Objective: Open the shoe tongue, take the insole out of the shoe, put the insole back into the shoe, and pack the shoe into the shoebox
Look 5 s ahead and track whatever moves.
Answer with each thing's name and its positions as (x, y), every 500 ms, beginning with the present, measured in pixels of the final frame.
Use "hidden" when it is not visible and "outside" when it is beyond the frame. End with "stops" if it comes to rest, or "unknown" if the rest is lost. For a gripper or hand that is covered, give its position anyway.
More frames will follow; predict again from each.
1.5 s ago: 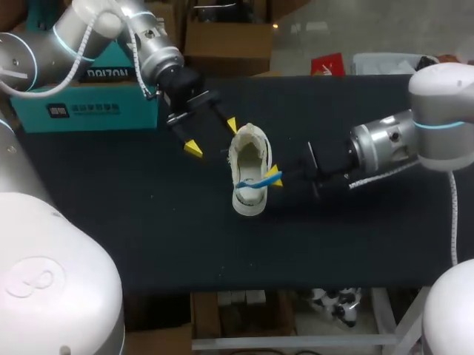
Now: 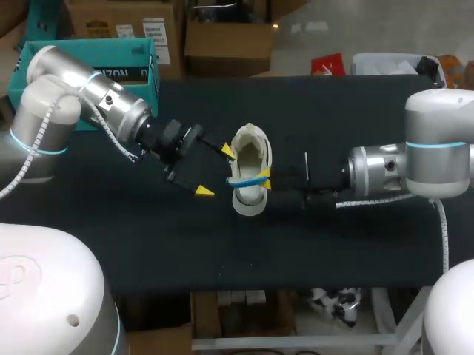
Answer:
blue and white insole: (250, 188) (247, 186) (247, 183) (247, 184) (247, 183) (246, 179) (245, 176) (246, 176) (245, 175) (246, 173) (247, 172)
robot's left gripper: (220, 172) (231, 174) (231, 176) (236, 172) (239, 166) (240, 164) stops

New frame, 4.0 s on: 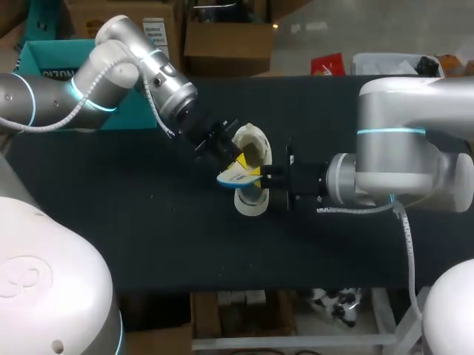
blue and white insole: (245, 175) (246, 173) (247, 172) (249, 171) (251, 172) (253, 173) stops
robot's left gripper: (243, 166) (243, 162) (243, 162) (238, 168) (241, 173) (242, 177) (243, 170) (242, 167) (244, 168) (245, 170) (247, 171)
robot's right gripper: (255, 179) (254, 176) (256, 175) (259, 175) (262, 179) (265, 182) (265, 175) (265, 175) (267, 181) stops

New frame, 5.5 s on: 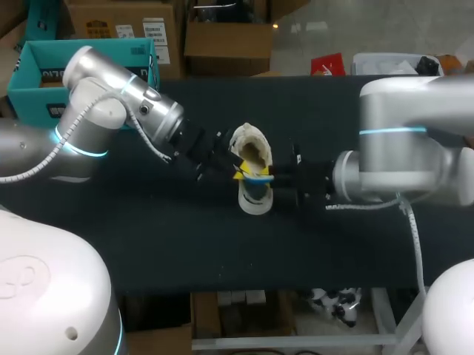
robot's left gripper: (247, 172) (245, 169) (245, 170) (246, 170) (247, 173) (246, 169) (249, 170) (250, 170) (249, 172) (241, 167) (232, 163)
robot's right gripper: (264, 178) (263, 175) (264, 178) (265, 180) (266, 181) (263, 178) (264, 179) (265, 181) (265, 183) (261, 189) (262, 192)

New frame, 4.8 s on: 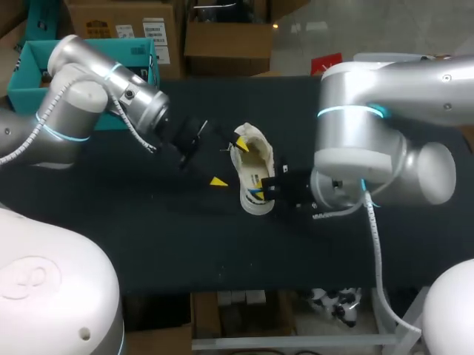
robot's left gripper: (234, 164) (230, 161) (219, 157) (216, 151) (214, 152) (214, 153) (214, 156) (217, 155) (223, 159) (223, 160) (229, 160)
robot's right gripper: (261, 192) (265, 194) (257, 188) (254, 192) (254, 186) (279, 176) (299, 160) (306, 156) (324, 147) (328, 143) (330, 138)

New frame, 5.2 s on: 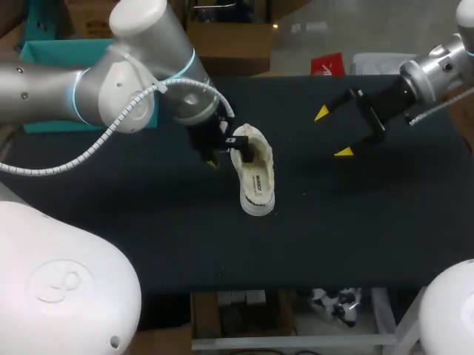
white and black sneaker: (253, 170) (253, 170) (253, 170) (253, 170) (252, 168) (249, 162) (246, 156) (244, 140) (220, 99) (156, 69) (104, 48)
blue and white insole: (255, 173) (255, 173) (255, 173) (255, 173) (253, 171) (250, 167) (246, 162) (241, 145) (215, 104) (149, 74) (99, 53)
robot's left gripper: (231, 161) (237, 159) (240, 162) (241, 163) (241, 163) (241, 159) (236, 149) (234, 132) (213, 77) (144, 48) (85, 23)
robot's right gripper: (330, 138) (329, 138) (331, 142) (331, 142) (332, 141) (333, 152) (333, 145) (333, 143) (329, 142) (329, 142) (326, 134)

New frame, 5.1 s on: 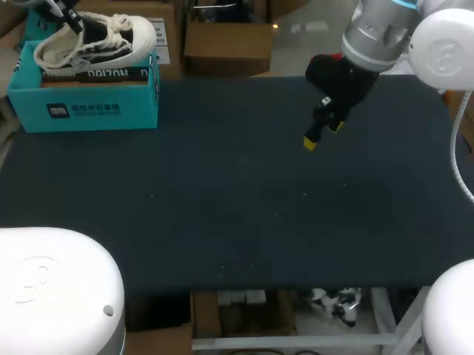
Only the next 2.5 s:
white and black sneaker: (95, 44) (81, 45) (82, 52) (87, 66) (93, 82) (94, 83)
blue and white insole: (90, 49) (77, 50) (79, 57) (84, 71) (90, 87) (90, 87)
robot's left gripper: (79, 22) (68, 24) (67, 31) (76, 45) (85, 62) (88, 66)
robot's right gripper: (324, 134) (322, 137) (330, 141) (331, 134) stops

